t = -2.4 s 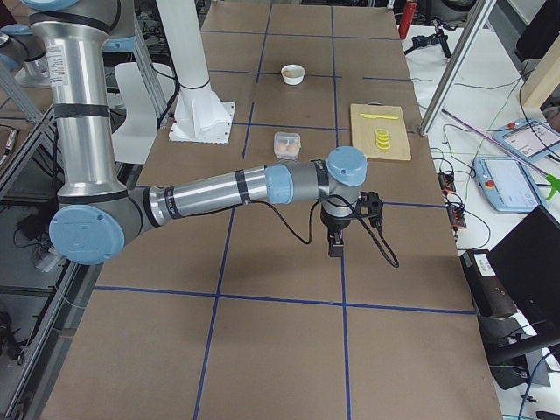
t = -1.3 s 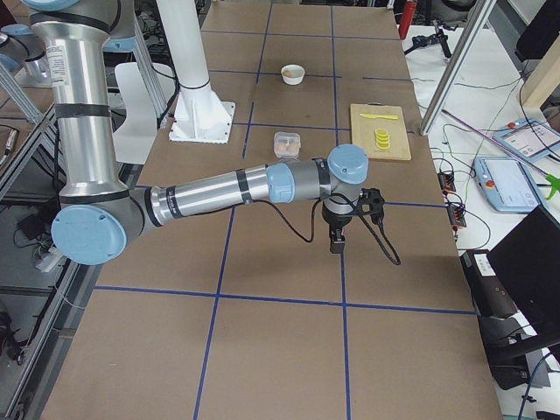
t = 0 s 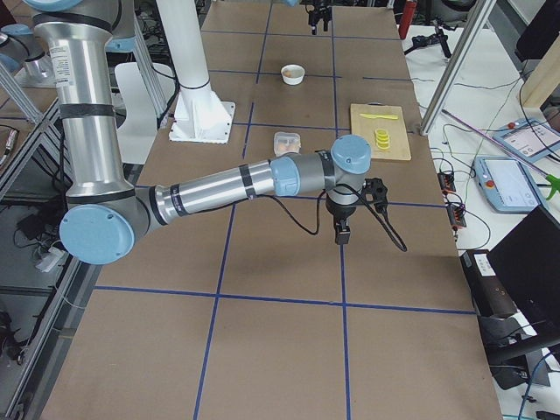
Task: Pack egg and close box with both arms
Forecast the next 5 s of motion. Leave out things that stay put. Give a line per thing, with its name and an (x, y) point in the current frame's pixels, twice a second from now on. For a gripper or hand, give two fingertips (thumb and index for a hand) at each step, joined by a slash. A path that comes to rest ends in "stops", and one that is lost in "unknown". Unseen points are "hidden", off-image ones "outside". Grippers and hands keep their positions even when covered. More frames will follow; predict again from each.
left gripper: (314, 34)/(326, 31) (308, 48)/(314, 44) (298, 65)/(301, 62) (294, 72)/(296, 69) (292, 76)/(294, 73) (291, 77)/(292, 73) (289, 77)/(291, 73) (288, 76)/(290, 73) (286, 76)/(289, 73) (287, 76)/(289, 73) (293, 78)/(295, 74)
right gripper: (343, 244)/(341, 240) (343, 245)/(341, 241) (343, 245)/(341, 241) (343, 248)/(341, 243) (342, 251)/(341, 247) stops

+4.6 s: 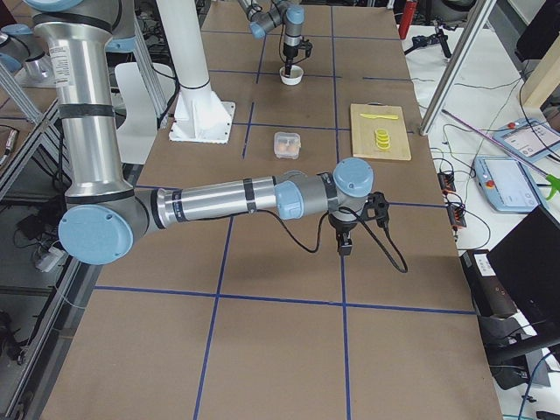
brown egg: (289, 73) (297, 76) (304, 78) (308, 85) (296, 111) (289, 125) (288, 129) (287, 132) (285, 138) hidden hidden
left gripper: (287, 76)/(289, 73) (295, 79)/(297, 75) (303, 81)/(306, 78) (307, 88)/(310, 84) (294, 114)/(298, 110) (287, 128)/(292, 125) (285, 130)/(291, 127) (283, 132)/(291, 129) (282, 132)/(291, 129) (294, 117)/(303, 114) (315, 91)/(324, 86)
right gripper: (346, 255)/(344, 250) (346, 254)/(344, 250) (346, 254)/(344, 250) (345, 254)/(344, 250) (343, 255)/(341, 251) (341, 255)/(340, 251) (340, 255)/(338, 251) (339, 255)/(337, 250) (337, 253)/(336, 248) (328, 236)/(327, 232) (314, 208)/(314, 204)
hand on the left: outside outside outside (5, 169)/(10, 161) outside outside outside outside (123, 152)/(123, 160) outside outside

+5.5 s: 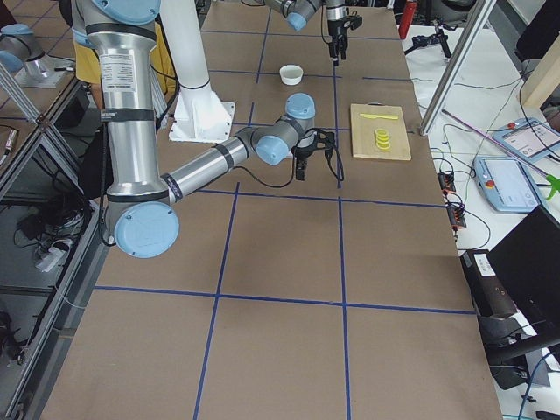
left gripper: (335, 66)/(344, 60) (342, 49)/(350, 43) (348, 32)/(356, 26) (352, 22)/(360, 16) (351, 19)/(360, 11) outside outside outside outside outside outside
right gripper: (300, 180)/(300, 177) (293, 163)/(293, 160) (286, 146)/(286, 144) (290, 144)/(290, 141) (306, 158)/(307, 155) (336, 209)/(337, 205) (367, 266)/(367, 261) (366, 272)/(367, 268) (364, 279)/(367, 274) (363, 278)/(366, 273) (363, 275)/(365, 270)
hand on the right: outside outside outside (124, 128)/(121, 136) (125, 128)/(122, 136) (128, 127)/(126, 135) stops

